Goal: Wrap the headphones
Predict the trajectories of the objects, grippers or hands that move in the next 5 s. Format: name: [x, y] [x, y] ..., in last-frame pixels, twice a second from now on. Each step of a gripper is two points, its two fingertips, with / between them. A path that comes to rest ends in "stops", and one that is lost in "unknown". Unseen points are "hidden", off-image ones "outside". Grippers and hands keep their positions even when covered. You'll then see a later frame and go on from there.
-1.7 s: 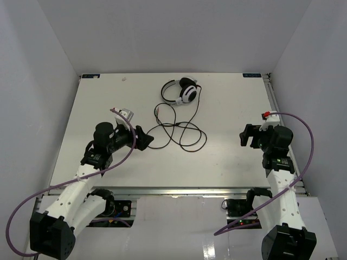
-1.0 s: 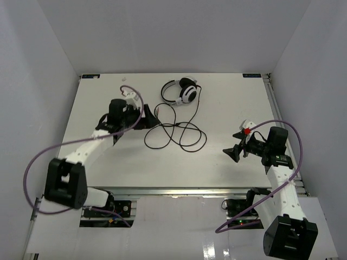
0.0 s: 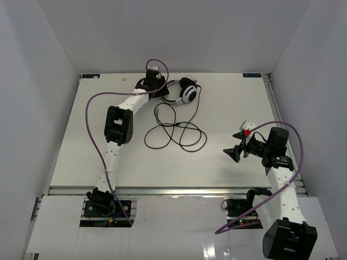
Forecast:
white and black headphones: [181, 90] [178, 93] [171, 92] [157, 85] [154, 89] [150, 85] [152, 85] [150, 81] [149, 86] [158, 109] [167, 128]
black headphone cable: [177, 126] [176, 128] [175, 129] [174, 126] [172, 126] [171, 125] [169, 124] [169, 123] [171, 123] [176, 125] [178, 127]
robot's left gripper: [162, 95]/[169, 93] [163, 95]/[163, 95] [150, 91]/[150, 91] [133, 92]/[133, 92] [134, 97]/[135, 97] [129, 94]/[129, 94] [131, 95]/[131, 95] [130, 92]/[130, 92] [124, 89]/[124, 89] [136, 110]/[136, 110] [151, 123]/[151, 123]
robot's right gripper: [223, 149]/[232, 135] [224, 149]/[233, 135] [222, 153]/[230, 137] [199, 137]/[201, 121] [181, 152]/[179, 134] [183, 158]/[178, 138] [179, 156]/[179, 139] [173, 149]/[173, 147] [182, 136]/[182, 136] [204, 99]/[205, 99] [201, 88]/[201, 88]

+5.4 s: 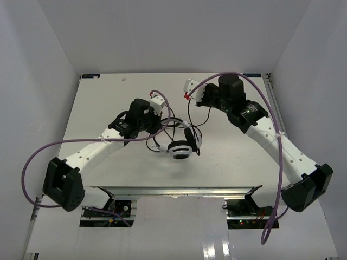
white and black headphones: [178, 138] [183, 132] [190, 122] [197, 90] [186, 60] [179, 64] [184, 100] [181, 108] [181, 127] [180, 100] [178, 62]
black headphone cable: [179, 128] [177, 128] [176, 127] [177, 124] [174, 123] [175, 124] [181, 126] [186, 124] [184, 123] [183, 119] [179, 114]
robot's left gripper: [161, 126]/[162, 126] [162, 122]/[162, 123] [173, 105]/[174, 105] [181, 81]/[181, 81] [169, 57]/[170, 57] [144, 49]/[144, 49] [157, 94]/[157, 94] [155, 97]/[155, 97] [160, 111]/[161, 111] [169, 94]/[169, 94] [160, 51]/[161, 51]
robot's right gripper: [199, 90]/[199, 90] [205, 95]/[205, 94] [191, 115]/[191, 112] [187, 118]/[185, 108] [176, 127]/[175, 125] [169, 130]/[169, 129] [196, 102]/[196, 101] [209, 94]/[210, 93] [206, 94]/[207, 93] [189, 114]/[190, 109] [176, 128]/[175, 125]

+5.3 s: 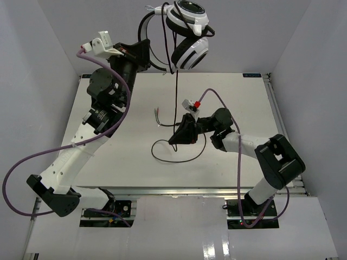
white and black headphones: [176, 37] [154, 45] [159, 71] [165, 96] [158, 80] [150, 57] [162, 68] [177, 111] [182, 123] [187, 113] [194, 93]
black headphone cable: [177, 111] [174, 118] [178, 123] [186, 120] [186, 114] [181, 111] [183, 116] [192, 127] [194, 129] [193, 122] [192, 110]
robot's left gripper: [147, 39]/[147, 39] [123, 52]/[123, 51] [130, 71]/[130, 70] [140, 97]/[140, 97] [132, 84]/[132, 84] [136, 72]/[136, 72] [144, 81]/[144, 81] [157, 107]/[157, 107] [164, 106]/[165, 107] [168, 101]/[169, 101] [175, 69]/[175, 70]
robot's right gripper: [169, 141]/[168, 141] [171, 143]/[171, 143] [179, 131]/[179, 131] [187, 115]/[187, 115] [198, 124]/[198, 123] [189, 135]/[189, 135] [189, 130]/[189, 130] [201, 105]/[201, 104] [206, 101]/[206, 100] [193, 120]/[193, 118] [179, 119]/[178, 111]

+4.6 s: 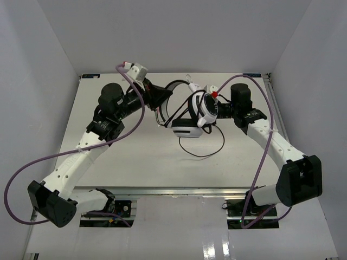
white and black headphones: [188, 109] [194, 91] [193, 86] [189, 86] [181, 72] [169, 64] [171, 116] [181, 122] [189, 110] [189, 80] [183, 57]
black headphone cable: [193, 120] [192, 109] [192, 106] [189, 106] [186, 94] [177, 90] [179, 119] [185, 123] [184, 116] [183, 96] [183, 82]
robot's left gripper: [172, 91]/[172, 92] [175, 67]/[175, 67] [172, 69]/[172, 69] [165, 69]/[165, 69] [159, 67]/[159, 67] [141, 58]/[142, 58] [148, 105]/[148, 105] [160, 110]/[160, 111] [172, 99]/[173, 99] [159, 62]/[159, 62] [157, 53]/[157, 53]
robot's right gripper: [190, 121]/[190, 116] [178, 120]/[177, 111] [203, 103]/[215, 93] [204, 155]/[200, 135] [188, 150]/[189, 146] [184, 142]/[183, 142] [195, 111]/[195, 111] [204, 105]/[204, 105] [188, 132]/[189, 127] [181, 141]/[180, 137] [177, 140]/[176, 132]

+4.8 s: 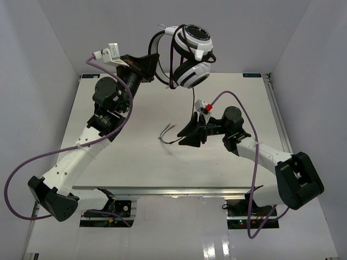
white and black headphones: [183, 57] [182, 58] [181, 58] [171, 47] [167, 63] [173, 106] [183, 123] [193, 111] [189, 86] [182, 103] [181, 124]
black headphone cable: [183, 81] [183, 82] [182, 82] [178, 74] [177, 86] [181, 113] [185, 126] [190, 115] [190, 94] [185, 109] [181, 129]
robot's left gripper: [157, 53]/[157, 53] [156, 54]/[156, 54] [153, 55]/[153, 55] [150, 53]/[150, 52] [138, 49]/[138, 49] [151, 101]/[151, 101] [164, 109]/[164, 109] [179, 81]/[180, 81] [158, 71]/[158, 71] [160, 110]/[160, 109] [161, 127]/[162, 127]
robot's right gripper: [178, 143]/[177, 136] [185, 139]/[185, 128] [191, 124]/[201, 109] [178, 129]/[180, 123] [168, 133]/[168, 133] [196, 100]/[196, 100] [201, 100]/[202, 99] [183, 128]/[182, 122] [182, 125]/[182, 124] [183, 135]/[183, 135] [177, 144]/[178, 139]

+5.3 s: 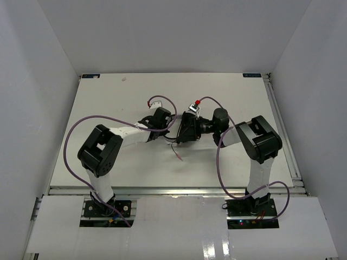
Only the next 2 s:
black headphone cable: [179, 134] [184, 141] stops
robot's left gripper: [163, 130]/[164, 130] [164, 133]/[164, 133] [160, 123]/[177, 122] [159, 129]/[173, 138] [141, 135]/[156, 147]
robot's right gripper: [177, 139]/[177, 138] [183, 120]/[182, 122] [192, 114]/[199, 101] [227, 123]/[243, 114] [241, 134]/[258, 130]

